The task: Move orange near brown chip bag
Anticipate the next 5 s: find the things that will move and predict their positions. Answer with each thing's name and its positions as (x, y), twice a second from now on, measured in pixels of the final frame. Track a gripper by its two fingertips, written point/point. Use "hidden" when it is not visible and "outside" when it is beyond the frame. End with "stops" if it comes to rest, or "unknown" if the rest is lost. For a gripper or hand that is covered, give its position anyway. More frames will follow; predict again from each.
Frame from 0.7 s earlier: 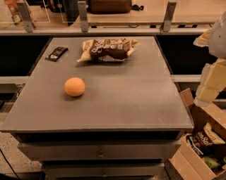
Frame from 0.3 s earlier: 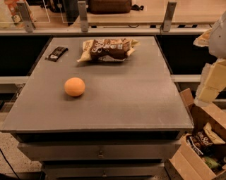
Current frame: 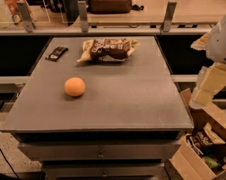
robot gripper: (194, 106)/(192, 46) (160, 118)/(163, 60) (145, 119)/(151, 61) (138, 115)/(145, 58) (128, 112)/(136, 57) (116, 111)/(123, 59) (103, 110)/(111, 61) (93, 109)/(100, 63) (86, 110)/(92, 66) (78, 108)/(84, 70) (72, 101)/(76, 75)

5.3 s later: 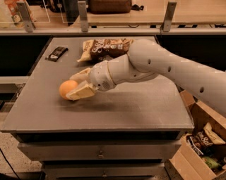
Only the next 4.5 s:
orange: (70, 90) (78, 83) (92, 74) (102, 67) (105, 64) (108, 62) (111, 63) (112, 66) (111, 69) (106, 73)
robot gripper: (68, 96)/(70, 79) (75, 89)/(79, 73) (88, 79)/(95, 64) (99, 71)/(106, 57) (102, 69)/(110, 56) (104, 66)/(113, 54) (106, 70)/(120, 52) (107, 77)/(128, 50) (109, 79)/(134, 49) (113, 79)/(139, 48)

